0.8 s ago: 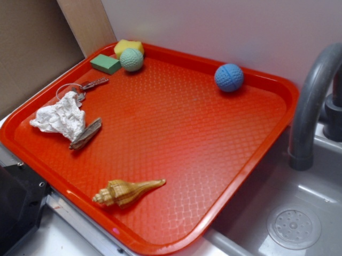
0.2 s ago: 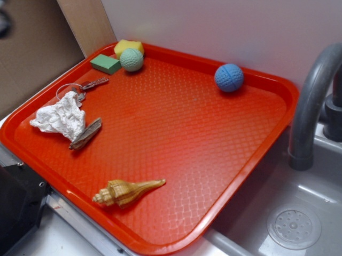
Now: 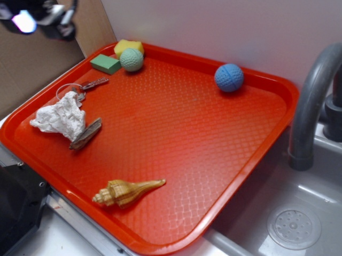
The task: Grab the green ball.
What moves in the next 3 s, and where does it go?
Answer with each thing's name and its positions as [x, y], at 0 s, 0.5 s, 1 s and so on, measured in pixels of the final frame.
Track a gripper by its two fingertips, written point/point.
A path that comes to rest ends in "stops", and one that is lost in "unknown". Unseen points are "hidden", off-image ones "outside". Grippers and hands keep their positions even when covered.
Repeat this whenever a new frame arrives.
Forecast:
green dimpled ball: [131, 60] [131, 60] [131, 60] [131, 59] [130, 60] [129, 61] [109, 50]
robot's right gripper: [34, 30]/[66, 35] [105, 35]/[135, 38] [120, 45]/[147, 49] [126, 53]/[152, 57] [130, 52]/[148, 55] [131, 56]/[146, 59] [115, 51]/[130, 54]

